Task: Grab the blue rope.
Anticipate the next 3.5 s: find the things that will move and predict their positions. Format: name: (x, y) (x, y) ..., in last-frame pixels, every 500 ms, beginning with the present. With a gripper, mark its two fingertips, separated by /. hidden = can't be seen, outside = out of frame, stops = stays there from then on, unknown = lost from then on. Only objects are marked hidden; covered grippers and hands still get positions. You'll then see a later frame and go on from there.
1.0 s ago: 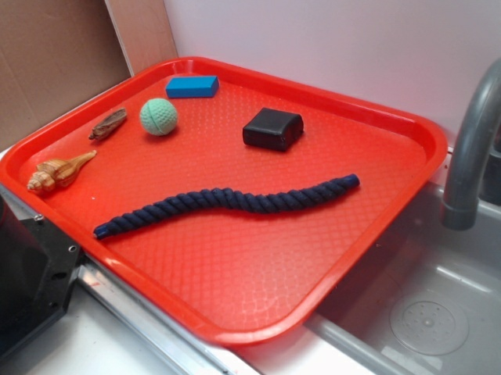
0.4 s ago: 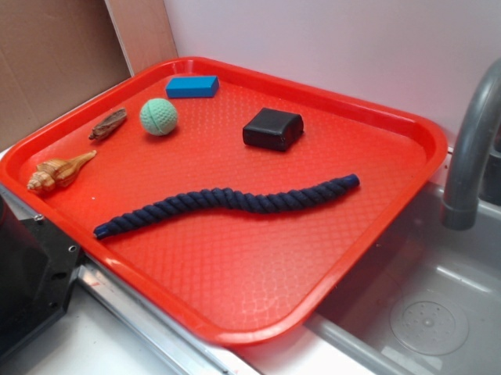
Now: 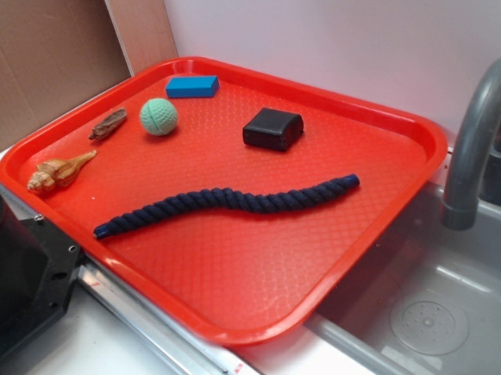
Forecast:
dark blue rope: (228, 199) (228, 199) (228, 199) (228, 199) (228, 199) (227, 189) (226, 184) (225, 108)
black robot gripper: outside (204, 123)/(213, 74) (190, 197)/(212, 145) (189, 216)/(210, 164) (180, 237)/(204, 181) (182, 217)/(195, 189) (185, 206)/(194, 185) (194, 133)/(200, 112)

